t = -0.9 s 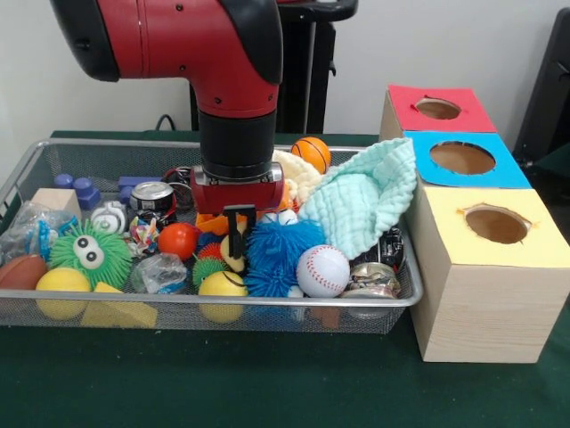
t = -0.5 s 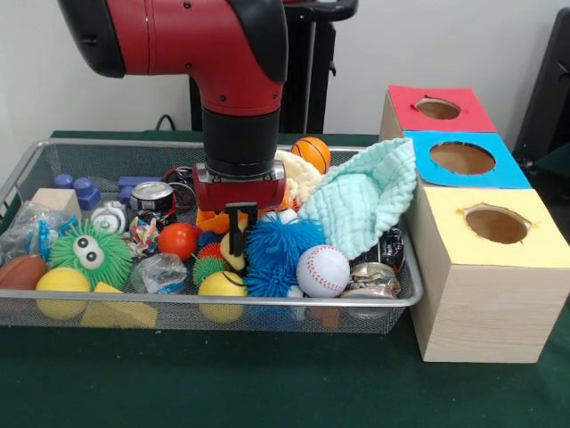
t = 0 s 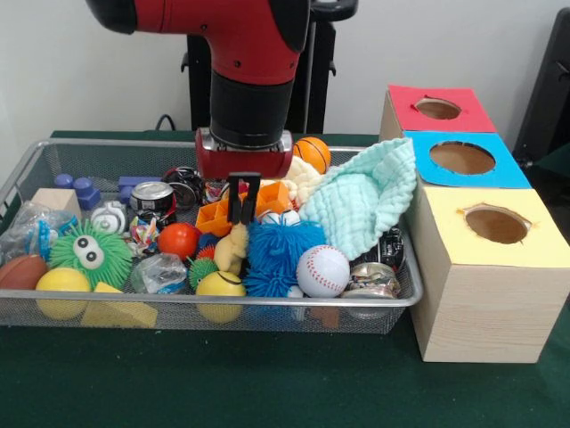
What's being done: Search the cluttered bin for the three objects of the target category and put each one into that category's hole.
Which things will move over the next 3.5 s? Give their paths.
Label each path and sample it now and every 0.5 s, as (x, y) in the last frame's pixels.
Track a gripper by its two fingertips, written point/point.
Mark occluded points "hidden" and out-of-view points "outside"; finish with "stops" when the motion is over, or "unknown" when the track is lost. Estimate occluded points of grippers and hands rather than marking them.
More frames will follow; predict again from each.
gripper: (237, 222)/(237, 222) (217, 190)/(217, 190) (219, 197)/(217, 197) (231, 202)/(194, 202) (239, 218)/(201, 219) (263, 245)/(228, 248) (259, 239)/(226, 242) (232, 233)/(199, 234)

